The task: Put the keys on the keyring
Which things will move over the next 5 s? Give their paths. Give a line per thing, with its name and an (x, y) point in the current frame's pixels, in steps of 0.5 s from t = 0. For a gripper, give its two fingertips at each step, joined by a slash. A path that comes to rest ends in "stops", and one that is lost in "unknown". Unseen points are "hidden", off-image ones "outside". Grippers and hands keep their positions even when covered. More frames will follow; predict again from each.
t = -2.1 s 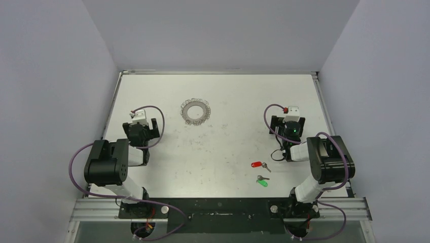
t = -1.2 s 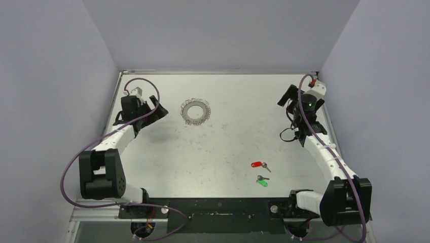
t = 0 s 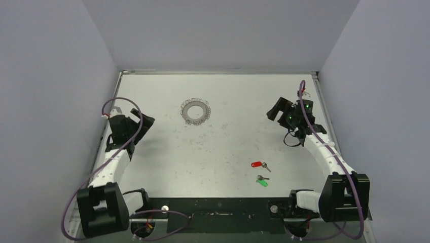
metal disc keyring with small rings: (196, 111) (196, 111) (196, 111) (196, 111) (196, 115) (198, 135) (199, 139) (199, 139) (199, 141) (202, 146) (204, 152)
robot's left gripper: (143, 132)/(153, 119) (184, 100)/(195, 97) (198, 117)/(208, 118) (196, 116)/(208, 118) (199, 120)/(210, 122) (200, 144)/(211, 146) (185, 130)/(203, 131) (194, 134)/(210, 136) (206, 136)/(219, 138) (209, 156)/(220, 159) (200, 145)/(212, 146)
robot's right gripper: (268, 113)/(284, 121) (264, 121)/(279, 128) (262, 124)/(277, 132) (261, 125)/(276, 133) (260, 128)/(275, 135) (259, 132)/(274, 138) (258, 132)/(273, 138) (254, 135)/(269, 141) (254, 138)/(270, 144) (255, 136)/(272, 141) (246, 136)/(262, 140)

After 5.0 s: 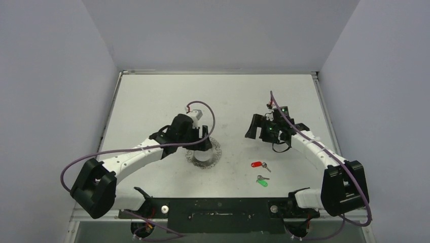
metal disc keyring with small rings: (204, 152) (204, 152) (204, 154) (204, 158) (204, 158) (204, 158) (204, 158) (205, 159) stops
robot's left gripper: (200, 144)/(211, 146) (178, 155)/(187, 149) (183, 158)/(187, 155) (188, 150)/(192, 148) (170, 151)/(185, 147) (178, 164)/(188, 159) (189, 162)/(196, 160) (191, 156)/(195, 156) (193, 147)/(200, 146) (178, 149)/(189, 149) (180, 157)/(190, 159)
robot's right gripper: (246, 136)/(262, 140) (217, 147)/(229, 145) (217, 154)/(220, 153) (215, 164)/(223, 162) (219, 150)/(230, 148) (216, 154)/(227, 152) (218, 155)/(224, 153) (219, 157)/(220, 157) (217, 175)/(221, 173) (217, 161)/(224, 157) (215, 155)/(220, 147)

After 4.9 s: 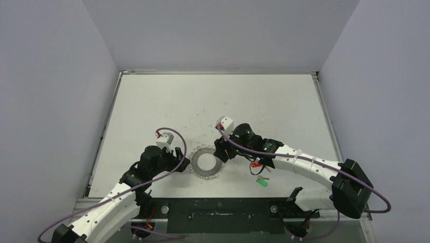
metal disc keyring with small rings: (206, 162) (206, 162) (206, 162) (206, 162) (207, 162) (213, 163) (218, 164) stops
robot's left gripper: (180, 159)/(189, 160) (182, 154)/(191, 157) (181, 158)/(191, 160) (181, 162)/(190, 161) (187, 158)/(194, 158) (202, 155)/(208, 156) (200, 150)/(207, 152) (194, 153)/(200, 161) (201, 159)/(204, 170) (201, 165)/(202, 172) (203, 168)/(202, 173)
robot's right gripper: (215, 154)/(221, 147) (216, 152)/(223, 148) (225, 152)/(228, 151) (223, 154)/(225, 153) (226, 153)/(228, 152) (233, 153)/(236, 153) stops

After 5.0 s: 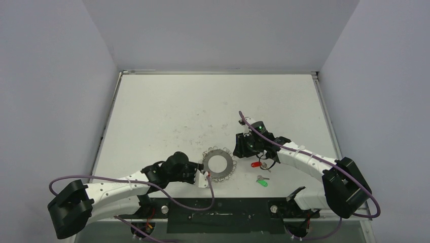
robot's left gripper: (203, 168)/(202, 173) (203, 171)/(202, 176) (204, 172)/(204, 172) (204, 168)/(204, 168) (207, 166)/(207, 166) (209, 168)/(209, 168) (211, 171)/(211, 171) (211, 172)/(211, 172) (211, 172)/(211, 172) (210, 166)/(210, 172) (206, 157)/(209, 165)
robot's right gripper: (234, 153)/(238, 152) (235, 153)/(238, 152) (235, 153)/(239, 152) (236, 153)/(240, 152) (231, 149)/(236, 146) (224, 157)/(226, 151) (217, 166)/(217, 161) (213, 171)/(212, 167) (211, 172)/(210, 171) (211, 167)/(211, 167) (210, 151)/(210, 151)

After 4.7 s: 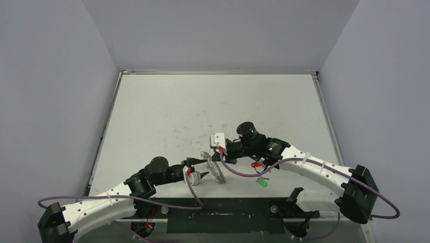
robot's left gripper: (208, 162)/(210, 170) (205, 155)/(207, 164) (207, 160)/(208, 166) (210, 157)/(211, 162) stops
robot's right gripper: (212, 159)/(212, 159) (213, 156)/(213, 156) (215, 161)/(215, 161) (213, 163)/(213, 163) (212, 159)/(212, 159) (212, 159)/(212, 159) (211, 160)/(211, 160) (211, 162)/(211, 162) (211, 162)/(211, 162) (211, 163)/(212, 162) (218, 158)/(219, 150)

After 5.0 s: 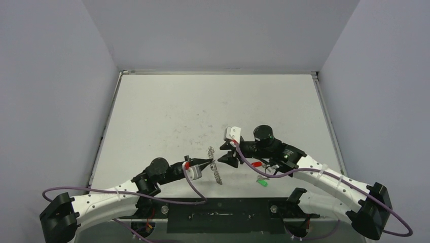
robot's right gripper: (218, 158)/(219, 149) (217, 158)/(217, 152) (213, 161)/(213, 159) (214, 161)/(214, 161) (216, 160)/(216, 160) (216, 163)/(216, 163) (216, 163)/(216, 163) (215, 165)/(215, 161) (221, 160)/(222, 150) (216, 159)/(216, 154) (213, 160)/(213, 159)

